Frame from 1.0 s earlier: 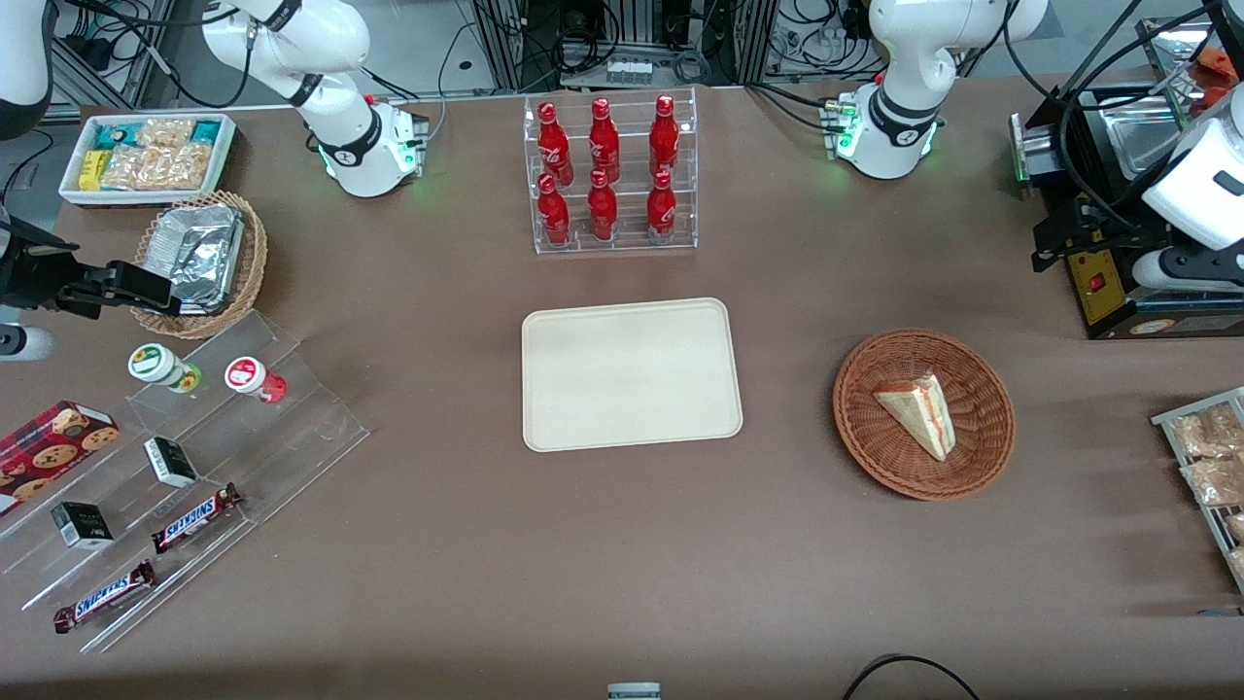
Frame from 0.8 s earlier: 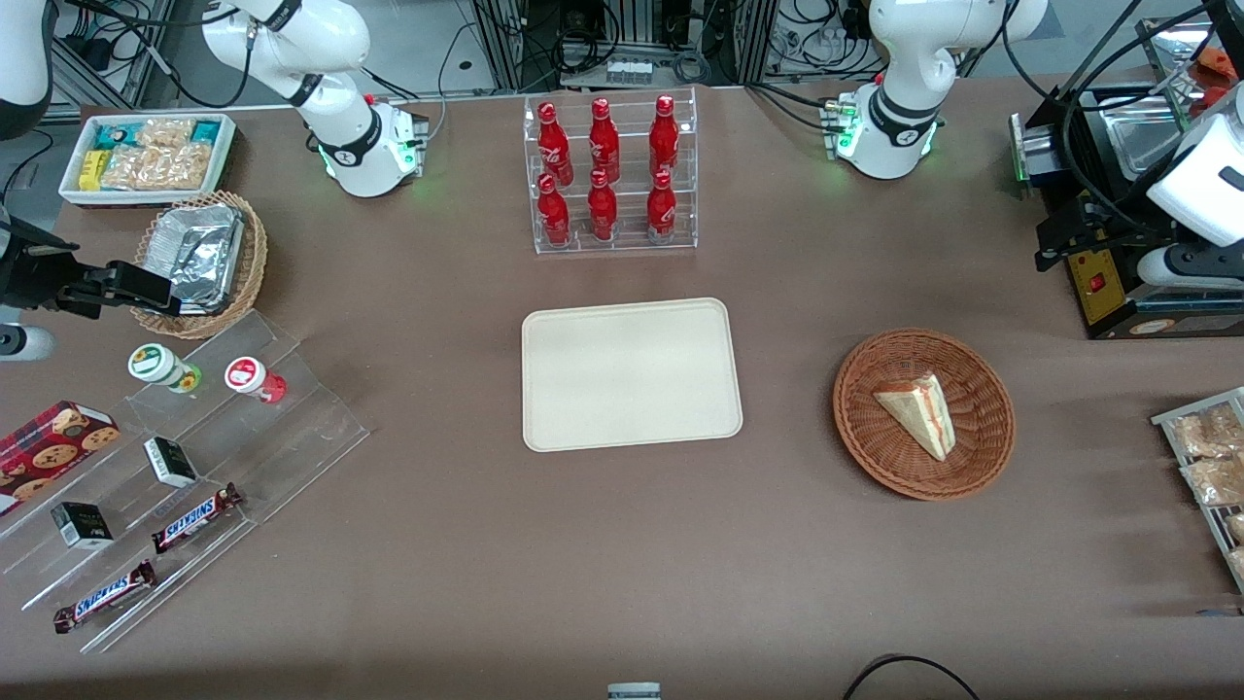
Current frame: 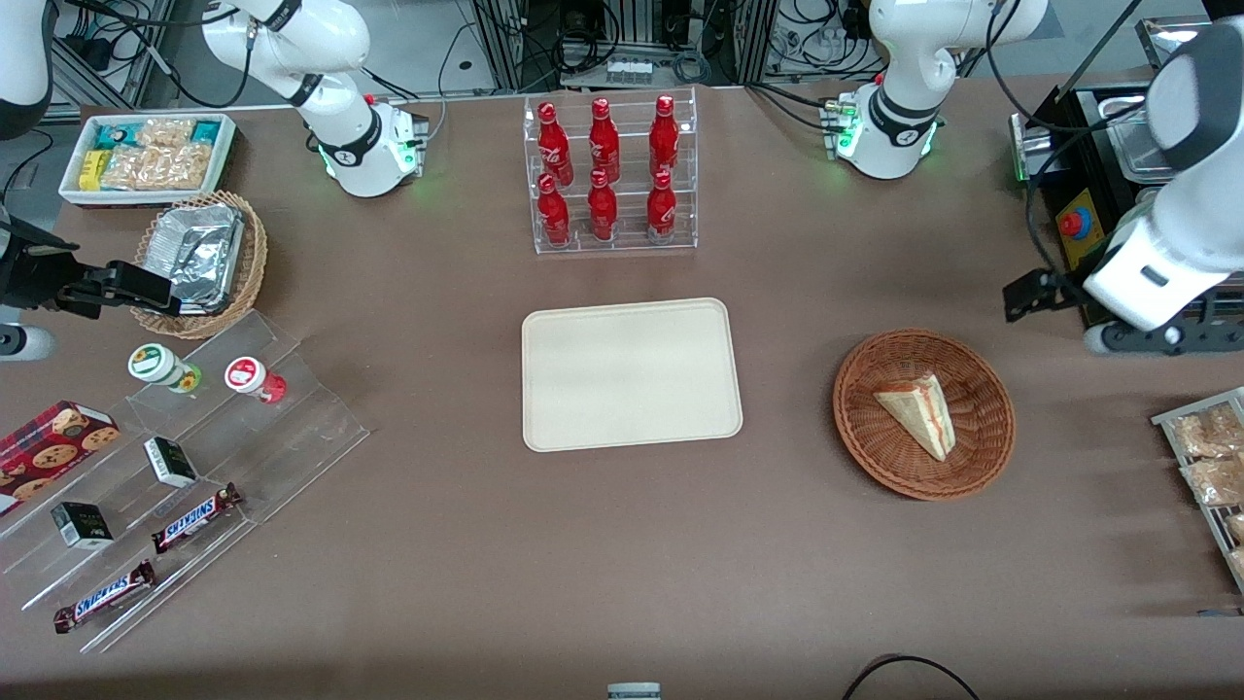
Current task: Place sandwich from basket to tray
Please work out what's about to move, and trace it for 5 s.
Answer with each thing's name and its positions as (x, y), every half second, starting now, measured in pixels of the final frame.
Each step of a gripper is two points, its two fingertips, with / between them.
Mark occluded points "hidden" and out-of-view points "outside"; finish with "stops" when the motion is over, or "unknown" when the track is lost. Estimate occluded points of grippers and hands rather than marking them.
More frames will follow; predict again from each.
triangular sandwich: (919, 414) (919, 414) (919, 414) (919, 414) (919, 414) (920, 415) (921, 418) (910, 408) (794, 399) (700, 389) (648, 382)
gripper: (1011, 316)/(1085, 315) (969, 368)/(1027, 349) (933, 387)/(982, 364) (913, 398)/(960, 375) (903, 407)/(948, 385) (904, 407)/(937, 391) (918, 406)/(926, 401) (912, 388)/(923, 384) (787, 368)/(798, 366) (691, 364)/(700, 363) (641, 359)/(649, 359)

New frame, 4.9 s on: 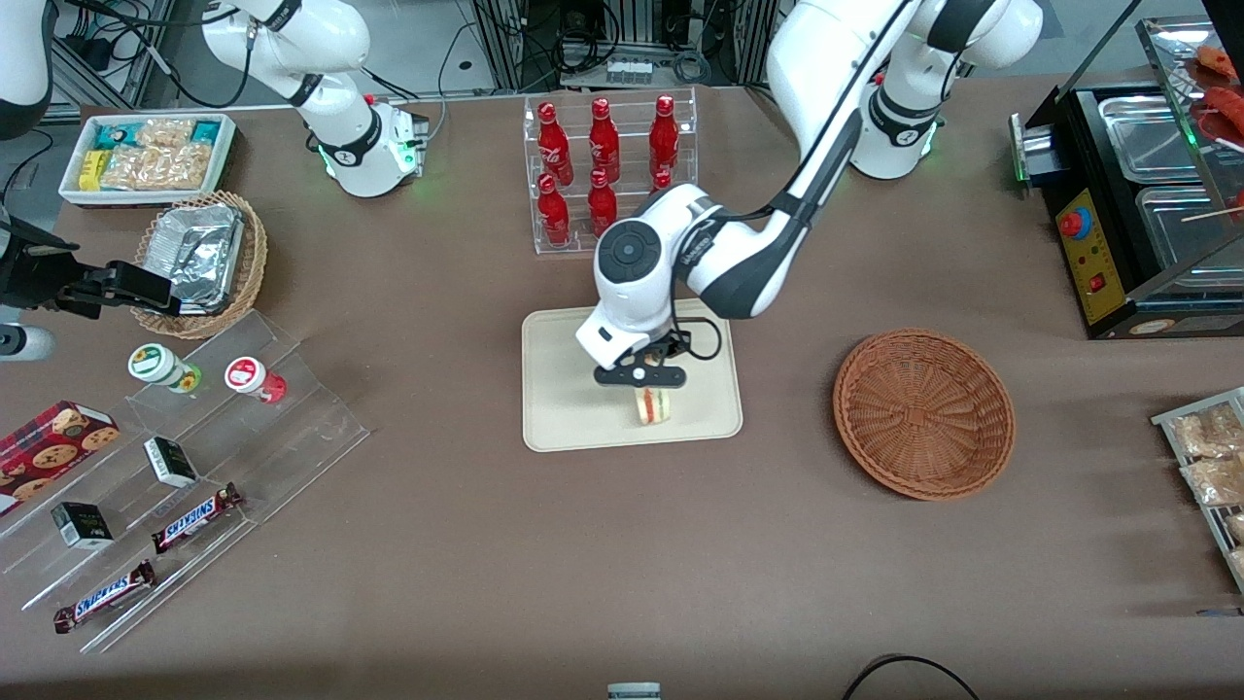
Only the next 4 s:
triangular sandwich: (651, 383) (630, 379) stops
gripper: (647, 360)/(655, 360) (625, 358)/(633, 359) (623, 354)/(637, 355) (608, 350)/(655, 353) (658, 349)/(720, 344) (805, 342)/(876, 331) (947, 307)/(1024, 301) (1032, 282)/(1113, 282) (1027, 282)/(1109, 286)

